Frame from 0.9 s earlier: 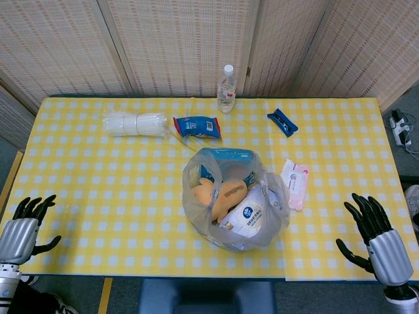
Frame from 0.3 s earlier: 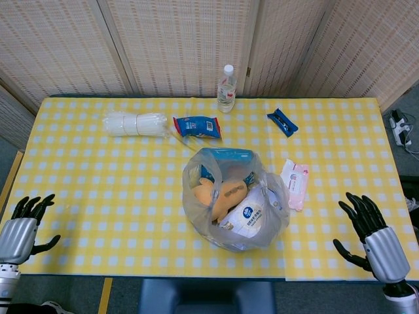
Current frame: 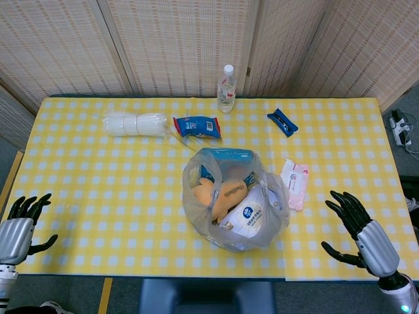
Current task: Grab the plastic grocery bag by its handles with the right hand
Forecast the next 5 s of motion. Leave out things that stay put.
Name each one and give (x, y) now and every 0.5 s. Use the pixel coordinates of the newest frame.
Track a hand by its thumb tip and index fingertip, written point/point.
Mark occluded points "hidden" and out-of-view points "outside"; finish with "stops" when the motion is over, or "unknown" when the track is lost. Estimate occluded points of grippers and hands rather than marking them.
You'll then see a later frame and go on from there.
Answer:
left robot hand: (57, 235)/(51, 194) (58, 234)/(52, 194) (56, 234)/(49, 193) (53, 233)/(46, 192) (53, 233)/(46, 192) (54, 234)/(47, 192) (54, 234)/(45, 192) (50, 234)/(41, 192) (48, 233)/(37, 191) (45, 232)/(33, 190) (44, 233)/(31, 190)
right robot hand: (322, 243)/(326, 201) (308, 239)/(304, 192) (296, 245)/(288, 194) (289, 247)/(280, 193) (290, 244)/(280, 188) (285, 242)/(275, 188) (278, 243)/(266, 189) (265, 241)/(249, 188) (250, 242)/(232, 189) (238, 239)/(220, 188) (221, 239)/(201, 187)

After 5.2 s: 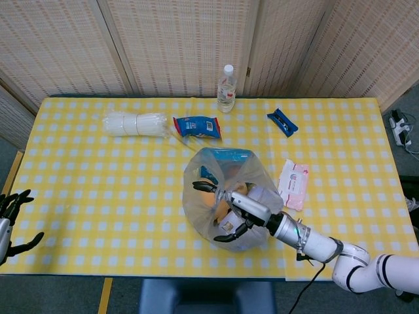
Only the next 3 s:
translucent plastic grocery bag: (231, 200) (228, 199) (224, 201) (220, 202) (216, 202) (217, 200) (211, 193)
right robot hand: (214, 239)/(193, 186) (202, 232)/(185, 183) (191, 231)/(170, 187) (179, 222)/(161, 188) (168, 209)/(153, 187) (178, 168)/(174, 181) (179, 152)/(183, 180)

